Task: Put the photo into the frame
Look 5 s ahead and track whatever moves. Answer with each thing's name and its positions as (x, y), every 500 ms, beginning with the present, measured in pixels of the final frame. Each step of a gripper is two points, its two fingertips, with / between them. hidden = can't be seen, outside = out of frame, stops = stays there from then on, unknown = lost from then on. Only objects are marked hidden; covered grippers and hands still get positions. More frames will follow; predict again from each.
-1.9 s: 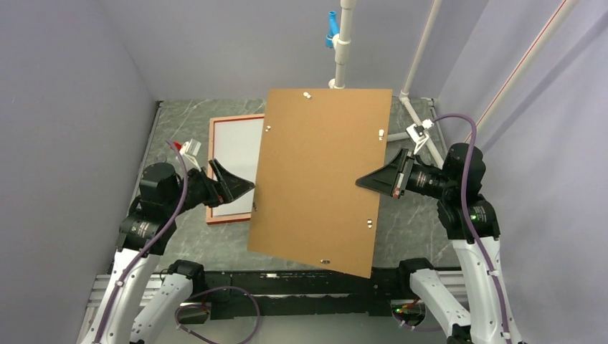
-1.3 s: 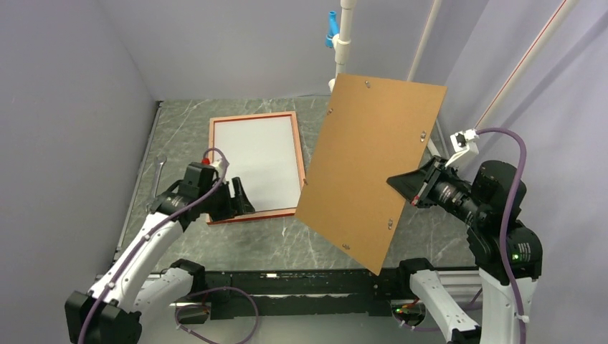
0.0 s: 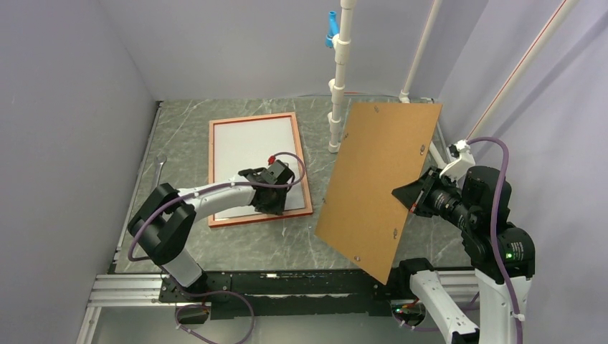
brown backing board: (372, 178) (373, 180) (375, 181) (381, 184) (382, 190) (378, 191) (374, 192) (372, 192) (371, 189) (370, 186) (360, 184)
wooden picture frame: (258, 167) (253, 181) (245, 193) (247, 193) (260, 201) (261, 202) (261, 202) (261, 202) (265, 200) (270, 197) (278, 197)
robot's left gripper: (268, 212)/(279, 214) (280, 220)/(290, 223) (276, 229)/(297, 237) (287, 224)/(296, 229) (301, 237)/(305, 242) (289, 233)/(308, 250) (243, 216)/(267, 215) (212, 232)/(236, 219) (221, 232)/(229, 228) (226, 221)/(230, 219) (235, 215)/(238, 214)

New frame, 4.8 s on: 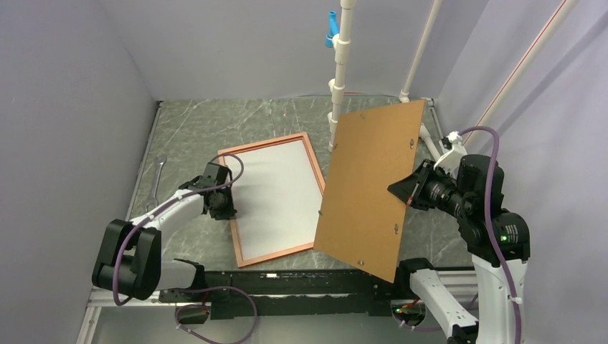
brown backing board: (366, 184) (349, 183) (334, 192) (321, 204) (314, 201) (310, 202) (307, 204) (305, 209) (302, 201) (297, 193) (294, 190)
wooden picture frame: (275, 197) (285, 199) stops
robot's left gripper: (231, 217)/(234, 216) (239, 212)/(242, 212) (232, 211)/(245, 210) (229, 204)/(252, 202) (224, 238)/(250, 236) (229, 236)/(255, 233) (226, 231)/(252, 228) (216, 230)/(245, 228) (221, 231)/(238, 226) (230, 226)/(239, 224) (234, 225)/(240, 223)
robot's right gripper: (390, 186)/(390, 186) (378, 183)/(378, 183) (366, 187)/(366, 187) (353, 202)/(353, 202) (348, 195)/(348, 195) (344, 195)/(344, 195) (341, 194)/(341, 194) (335, 200)/(335, 201) (331, 189)/(331, 189) (322, 180)/(322, 181) (320, 178)/(320, 178)

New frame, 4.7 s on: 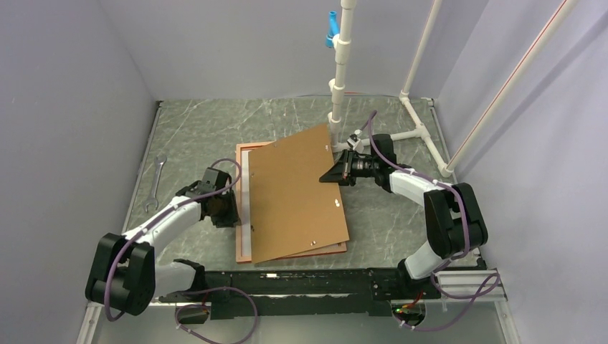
brown backing board: (295, 192) (293, 188) (294, 191) (297, 193) (296, 192) (286, 188) (281, 187) (280, 189) (278, 191) (277, 193) (275, 196)
robot's left gripper: (233, 225)/(240, 223) (231, 226)/(242, 223) (239, 224)/(240, 224) (239, 226)/(240, 226) (219, 228)/(235, 226) (218, 231)/(238, 225) (214, 228)/(236, 218) (209, 223)/(228, 211) (210, 223)/(227, 210) (213, 223)/(228, 212) (216, 223)/(230, 213)
robot's right gripper: (320, 179)/(320, 179) (318, 176)/(318, 176) (320, 176)/(320, 176) (323, 181)/(323, 181) (321, 179)/(322, 179) (310, 172)/(310, 172) (305, 174)/(305, 174) (303, 175)/(303, 175) (303, 179)/(303, 179) (302, 183)/(302, 183) (299, 182)/(299, 182)

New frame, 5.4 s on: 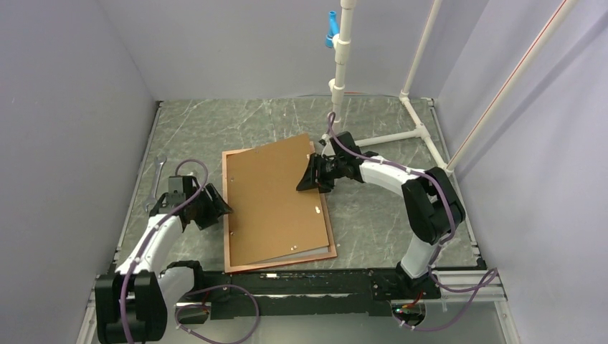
robot's left gripper: (218, 220)/(232, 210) (227, 219)/(244, 209) (240, 226)/(261, 217) (244, 230)/(266, 223) (245, 240)/(269, 234) (247, 244)/(272, 241) (255, 243)/(280, 239) (252, 234)/(275, 227) (219, 226)/(242, 213) (219, 232)/(242, 220) (223, 229)/(246, 219)
robot's right gripper: (296, 189)/(304, 193) (291, 199)/(310, 203) (287, 202)/(311, 203) (293, 205)/(318, 205) (300, 206)/(327, 204) (304, 207)/(331, 205) (312, 208)/(338, 209) (315, 203)/(340, 205) (309, 202)/(329, 205) (305, 200)/(325, 203) (298, 199)/(318, 200)

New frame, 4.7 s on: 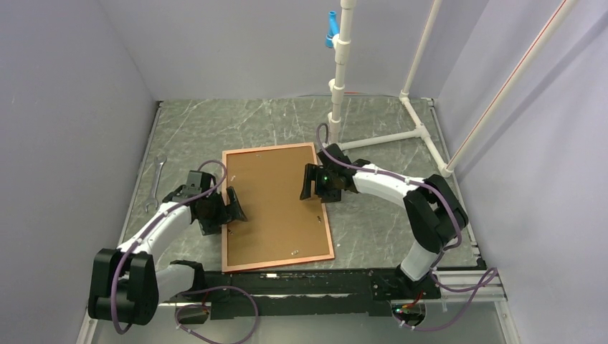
robot's right gripper: (301, 198)/(320, 201) (296, 199)/(317, 200) (301, 199)/(326, 200) (312, 210)/(328, 211) (312, 219)/(324, 219) (313, 226)/(330, 226) (319, 227)/(337, 226) (317, 225)/(336, 224) (317, 223)/(334, 222) (315, 219)/(333, 219) (318, 219)/(329, 219)

